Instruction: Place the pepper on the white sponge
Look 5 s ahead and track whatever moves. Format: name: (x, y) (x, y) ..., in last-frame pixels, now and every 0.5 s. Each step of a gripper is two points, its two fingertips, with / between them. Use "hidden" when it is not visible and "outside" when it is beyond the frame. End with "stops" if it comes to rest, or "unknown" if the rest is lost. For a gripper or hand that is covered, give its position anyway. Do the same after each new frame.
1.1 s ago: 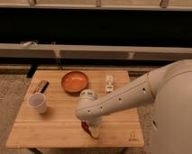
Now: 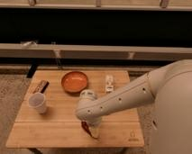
dark red pepper: (88, 129) (88, 129) (88, 129) (90, 131) (91, 131) (91, 131) (91, 130) (91, 128) (93, 122) (97, 113) (100, 109)
robot's right gripper: (100, 115)/(97, 138) (100, 115)/(97, 138) (100, 115)/(97, 138) (98, 116)/(94, 139) (96, 118)/(91, 140) (95, 119)/(90, 141) (93, 126)/(90, 136) (92, 129)/(91, 131) (94, 122)/(94, 123) (99, 114)/(99, 115) (102, 108)/(101, 109)

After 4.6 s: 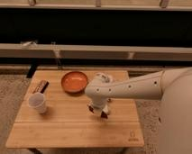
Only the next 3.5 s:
dark red pepper: (98, 112) (100, 109) (102, 105) stops
robot's right gripper: (100, 113)/(100, 114) (102, 107)/(102, 108) (104, 105)/(104, 106) (106, 102)/(104, 109) (107, 97)/(101, 113) (106, 97)/(101, 114) (108, 96)/(102, 113) (110, 96)/(105, 113)

